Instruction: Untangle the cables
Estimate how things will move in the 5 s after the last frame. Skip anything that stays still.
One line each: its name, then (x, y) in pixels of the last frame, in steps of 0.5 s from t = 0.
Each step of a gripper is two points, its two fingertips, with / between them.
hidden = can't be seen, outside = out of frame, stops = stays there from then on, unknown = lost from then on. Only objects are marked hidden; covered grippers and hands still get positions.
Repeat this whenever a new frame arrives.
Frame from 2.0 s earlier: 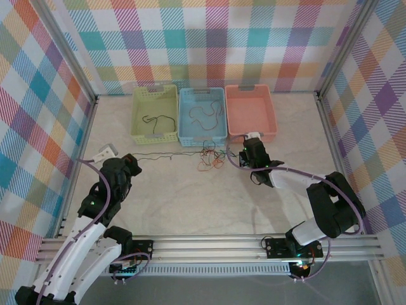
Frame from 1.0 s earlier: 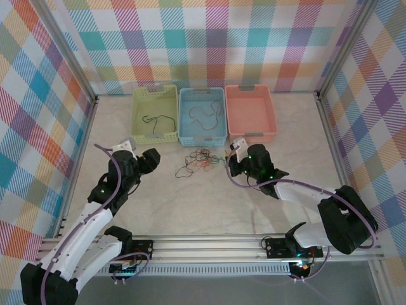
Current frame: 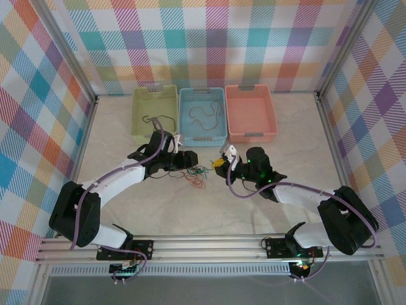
robot's left gripper: (188, 163)/(198, 161) (187, 155)/(195, 155) (195, 162)/(202, 162) (198, 168)/(206, 169) (190, 157)/(200, 161) (197, 165)/(206, 169) (201, 169)/(210, 173) (196, 167)/(206, 172) (199, 173)/(207, 176) (205, 173)/(205, 173) (200, 169)/(201, 169)
robot's right gripper: (213, 165)/(213, 164) (214, 161)/(215, 161) (216, 157)/(216, 156) (213, 159)/(213, 158) (207, 166)/(207, 165) (207, 167)/(207, 167) (213, 161)/(213, 161) (213, 160)/(213, 160) (216, 159)/(216, 159) (217, 158)/(218, 158) (214, 162)/(220, 155)

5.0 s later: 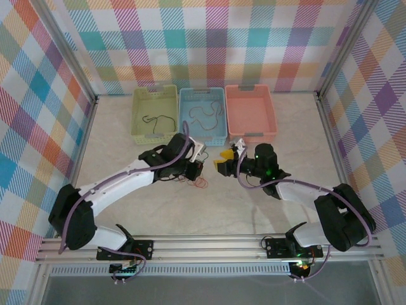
black cable: (185, 172) (188, 174) (191, 175) (196, 175) (210, 171) (222, 162) (230, 152) (254, 158) (249, 160) (239, 162) (235, 163)
black cable: (184, 173) (185, 177) (187, 181) (191, 183) (208, 176) (216, 167) (204, 165) (167, 165) (174, 160) (185, 158) (187, 158)
orange cable: (196, 180) (198, 180) (201, 180) (204, 179) (210, 179) (210, 175) (194, 168) (158, 154) (178, 155) (195, 161) (197, 163)
green cable: (200, 162) (202, 162) (204, 163) (206, 163) (211, 161) (207, 162) (178, 154) (142, 148) (164, 146) (180, 150) (183, 151)
robot's left gripper: (200, 169)/(200, 169) (204, 167)/(204, 167) (207, 167)/(207, 167) (209, 170)/(209, 170) (210, 170)/(210, 170) (204, 167)/(204, 167) (168, 153)/(168, 153) (133, 152)/(133, 152) (160, 151)/(160, 151) (174, 155)/(174, 155) (174, 155)/(174, 155)
robot's right gripper: (214, 162)/(220, 155) (201, 182)/(203, 170) (205, 172)/(210, 162) (207, 169)/(211, 159) (215, 158)/(215, 157) (240, 146)/(240, 146) (251, 145)/(251, 145) (268, 149)/(269, 149) (256, 150)/(257, 150) (244, 148)/(244, 148) (240, 149)/(240, 149)

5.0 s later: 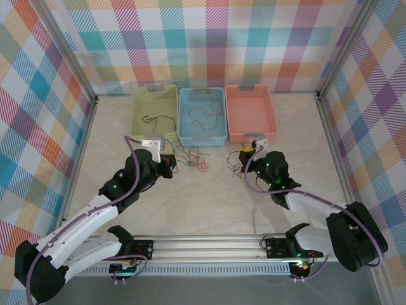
black cable: (235, 163) (218, 132) (199, 121) (166, 114) (153, 120) (153, 126) stops
orange cable: (197, 163) (197, 163) (197, 162) (196, 162) (196, 161) (197, 162) (199, 164) (201, 166) (208, 167) (214, 166) (216, 165)
green cable: (183, 151) (183, 151) (182, 151) (181, 151) (181, 151) (182, 151) (185, 152) (187, 154) (198, 145) (213, 139) (222, 137)
robot's left gripper: (174, 155)/(174, 155) (173, 155)/(173, 155) (172, 154)/(172, 154) (172, 154)/(172, 154) (172, 154)/(172, 154) (174, 155)/(174, 155) (183, 158)/(183, 158) (188, 158)/(188, 158) (180, 155)/(195, 159) (159, 154)/(179, 153) (173, 161)/(192, 160)
robot's right gripper: (240, 149)/(240, 149) (226, 115)/(226, 115) (202, 103)/(203, 103) (167, 91)/(167, 91) (158, 105)/(167, 103) (194, 117)/(202, 109) (196, 172)/(198, 159) (192, 177)/(193, 169) (197, 162)/(197, 162) (211, 148)/(211, 148) (214, 145)/(214, 144)

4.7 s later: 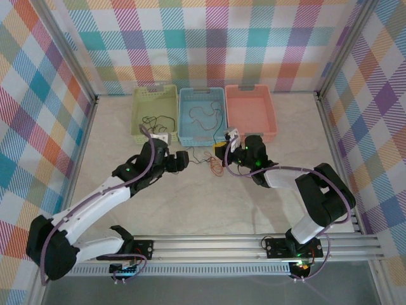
black cable: (193, 158) (191, 160) (188, 161) (187, 162) (188, 162) (190, 162) (197, 161) (204, 158) stops
orange cable: (215, 165) (217, 165) (219, 166) (219, 166) (219, 166) (219, 166) (221, 166) (215, 164) (197, 162) (172, 163) (143, 161)
green cable: (219, 137) (224, 137) (228, 137) (231, 137) (232, 137) (235, 139) (243, 141) (251, 142) (255, 143) (260, 145) (262, 146)
robot's left gripper: (165, 155)/(184, 155) (180, 162)/(197, 161) (197, 159)/(214, 159) (204, 161)/(219, 162) (211, 161)/(217, 162) (208, 165)/(208, 165) (192, 172)/(192, 172) (164, 166)/(164, 166) (132, 161)/(132, 161) (98, 159)/(98, 159) (66, 158)/(66, 158)
robot's right gripper: (213, 146)/(213, 146) (215, 145)/(215, 144) (218, 142)/(219, 142) (220, 142)/(220, 142) (220, 142)/(220, 142) (224, 144)/(224, 144) (234, 140)/(234, 140) (242, 141)/(242, 141) (246, 141)/(246, 141) (250, 143)/(250, 143) (253, 144)/(253, 144)

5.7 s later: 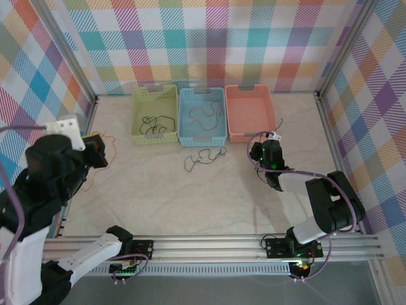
orange cable: (101, 159) (142, 130) (165, 101) (182, 97) (193, 116) (198, 127) stops
robot's left gripper: (99, 135)/(100, 135) (118, 76)/(118, 76) (141, 25)/(141, 25) (172, 4)/(172, 4) (186, 21)/(186, 21) (181, 94)/(202, 93) (165, 132)/(182, 128) (177, 146)/(191, 144) (183, 147)/(192, 147) (185, 145)/(185, 145) (178, 147)/(188, 146)
robot's right gripper: (257, 144)/(257, 144) (256, 144)/(256, 144) (255, 145)/(255, 145) (254, 145)/(254, 145) (253, 145)/(253, 145) (252, 145)/(252, 146) stops

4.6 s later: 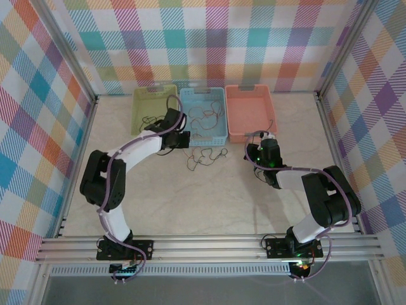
orange cable: (199, 128) (199, 128) (199, 129) (200, 128) (201, 123) stops
green cable: (261, 146) (261, 146) (261, 146) (261, 146) (261, 146) (261, 144) (261, 138) (261, 121) (251, 101) (255, 90) (249, 119)
robot's left gripper: (184, 141)/(184, 141) (177, 155)/(187, 153) (182, 154)/(189, 151) (185, 153)/(185, 153) (186, 124)/(186, 124) (186, 122)/(201, 119) (158, 138)/(175, 135) (149, 149)/(167, 146) (151, 161)/(168, 159) stops
robot's right gripper: (249, 146)/(250, 146) (249, 146)/(249, 146) (249, 146)/(249, 146) (249, 146)/(249, 146) (248, 146)/(249, 146) (248, 146)/(248, 146) (248, 144)/(248, 145) (253, 119)/(253, 119) (239, 113)/(240, 113) (244, 91)/(245, 91) (236, 110)/(243, 109)

